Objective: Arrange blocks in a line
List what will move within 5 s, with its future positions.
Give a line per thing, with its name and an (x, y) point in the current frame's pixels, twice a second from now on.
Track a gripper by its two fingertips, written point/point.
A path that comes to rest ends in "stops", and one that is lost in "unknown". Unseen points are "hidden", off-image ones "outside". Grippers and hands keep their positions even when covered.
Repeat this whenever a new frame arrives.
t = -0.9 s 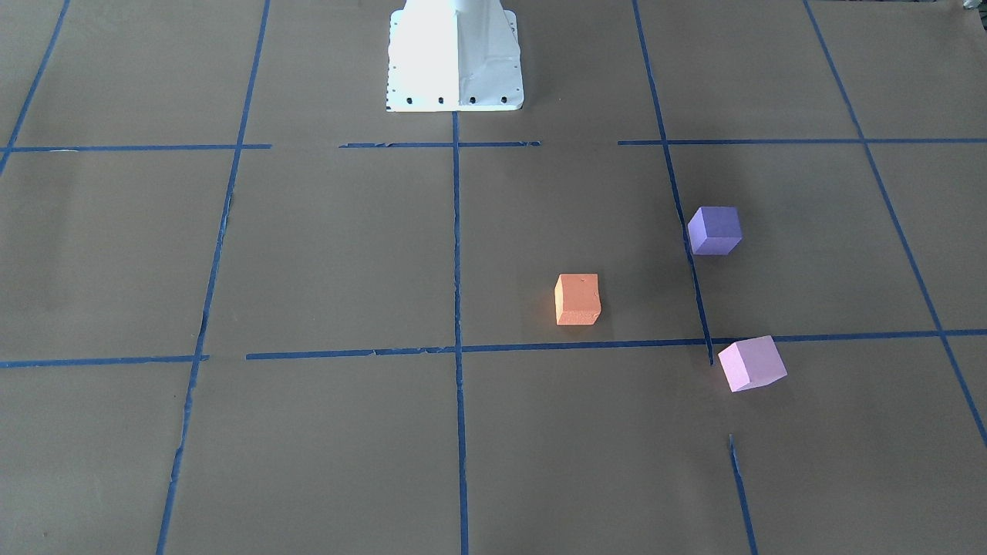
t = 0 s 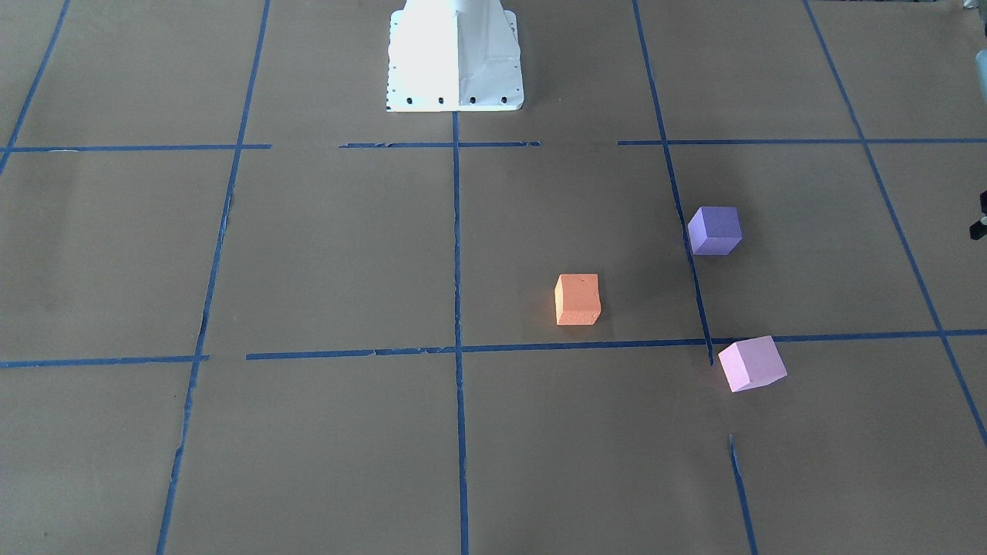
orange block: (577, 299) (577, 299) (577, 299) (577, 299) (577, 299) (630, 299) (682, 299) (716, 299) (724, 297) stops
robot's left gripper: outside/(977, 237) (876, 291)/(812, 272) (669, 290)/(610, 286) (609, 292)/(554, 295) (600, 299)/(548, 303) (588, 302)/(547, 305) (652, 308)/(619, 308) (740, 295)/(707, 294) (741, 297)/(708, 297) (746, 293)/(701, 293) (840, 293)/(781, 288)

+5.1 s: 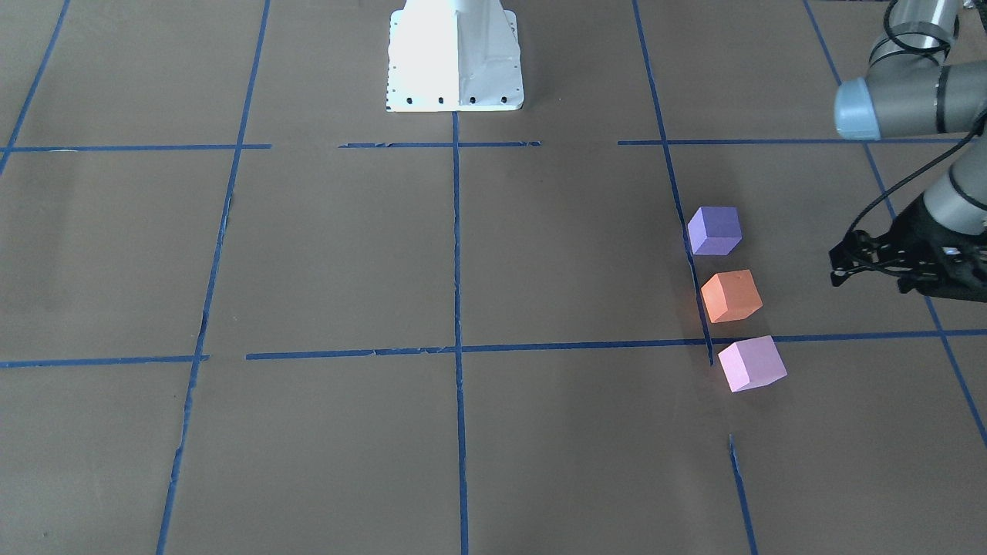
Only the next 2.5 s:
robot's left gripper: (899, 292)/(835, 284) outside outside stops

